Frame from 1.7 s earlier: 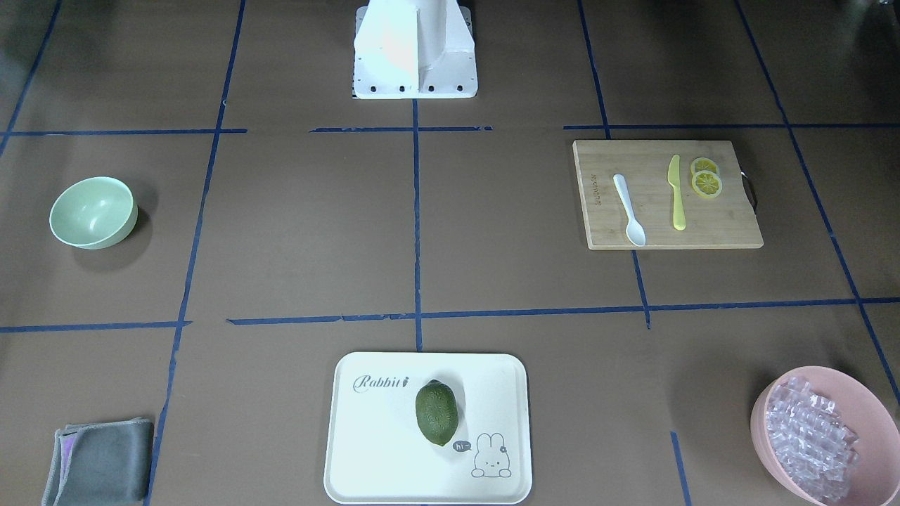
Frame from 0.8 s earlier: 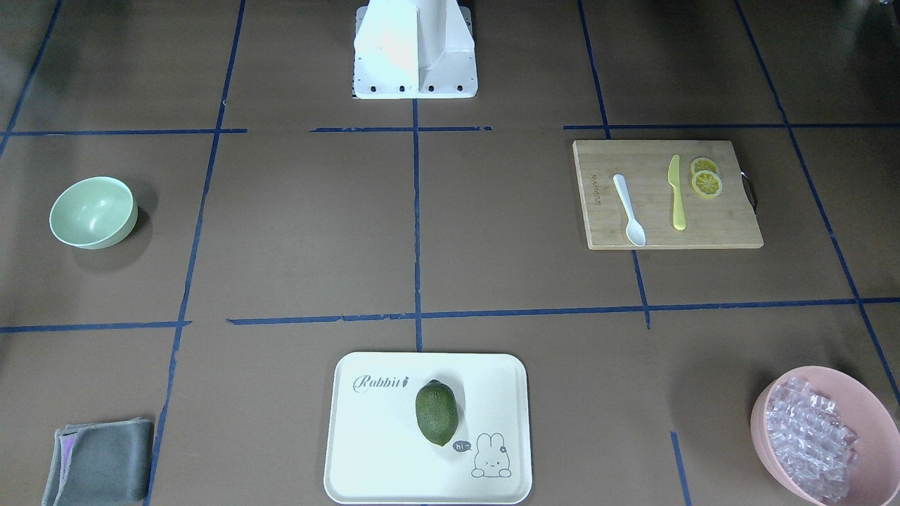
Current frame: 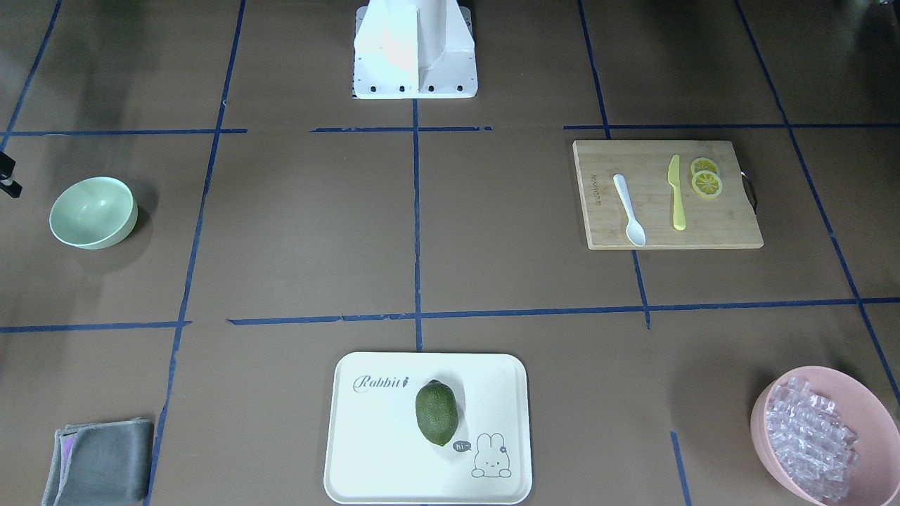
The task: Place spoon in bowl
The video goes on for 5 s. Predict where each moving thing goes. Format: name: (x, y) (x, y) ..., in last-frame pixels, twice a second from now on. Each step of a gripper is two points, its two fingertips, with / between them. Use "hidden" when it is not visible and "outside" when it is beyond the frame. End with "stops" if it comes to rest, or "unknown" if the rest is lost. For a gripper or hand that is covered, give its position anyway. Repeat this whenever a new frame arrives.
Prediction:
mint green bowl: (93, 212) (93, 212) (113, 212) (147, 211) (186, 211) (295, 212) (404, 213) (424, 213) stops
robot's right gripper: (17, 196)/outside (70, 209)/(22, 217) (82, 210)/(52, 216) (85, 203)/(83, 204) (157, 218)/(155, 218) (296, 220)/(294, 220) (386, 208)/(384, 208) (392, 205)/(390, 205) (396, 209)/(370, 205) (321, 217)/(263, 217) (84, 247)/(12, 265)

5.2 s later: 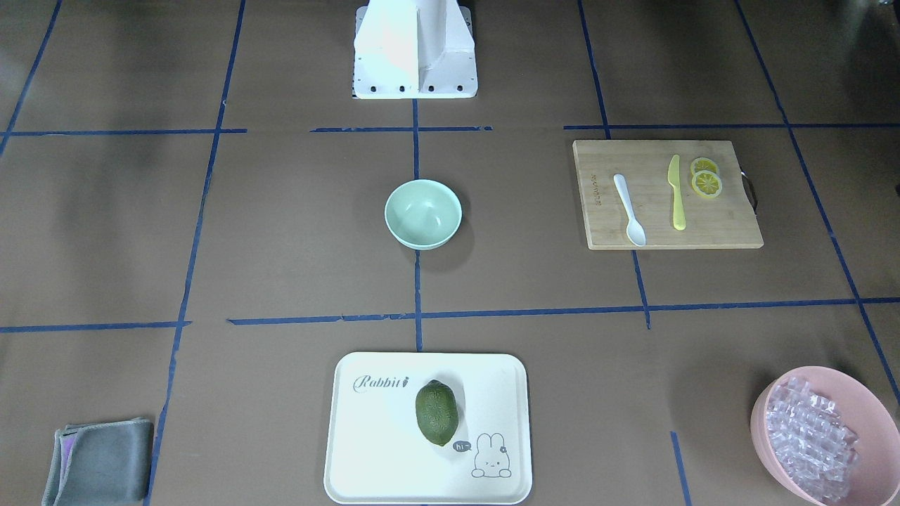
white plastic spoon: (630, 211) (630, 211) (630, 211) (630, 211) (630, 211) (630, 211) (630, 211) (630, 211) (610, 211) (590, 211) (517, 203)
robot's left gripper: outside (855, 220)/(803, 205) (702, 205)/(654, 204) (661, 201)/(616, 203) (656, 209)/(611, 211) (647, 209)/(609, 211) (639, 208)/(607, 209) (631, 208)/(620, 209) (626, 206)/(618, 206) (577, 207)/(568, 205) (484, 200)/(476, 196)

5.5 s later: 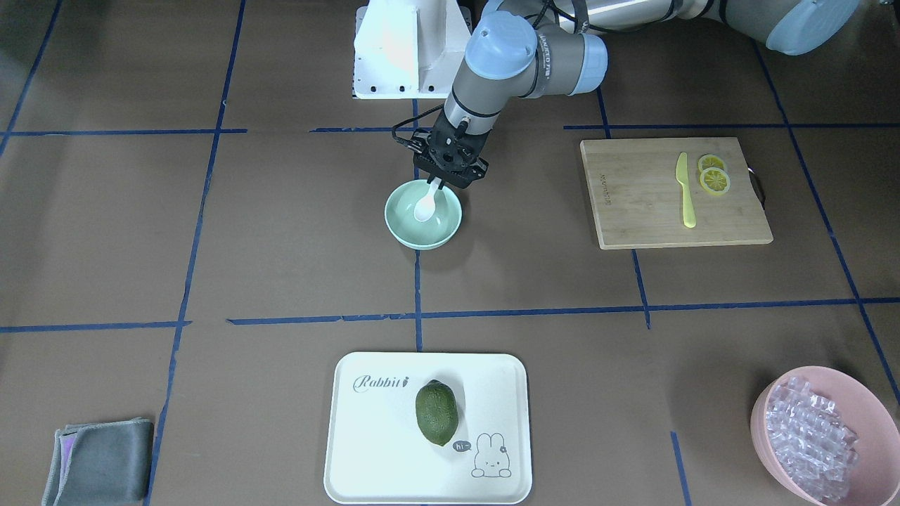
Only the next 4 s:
robot's left gripper: (438, 189)/(429, 185) (444, 189)/(410, 173) (497, 212)/(451, 194) (645, 232)/(591, 220) (846, 229)/(785, 220) outside outside stops

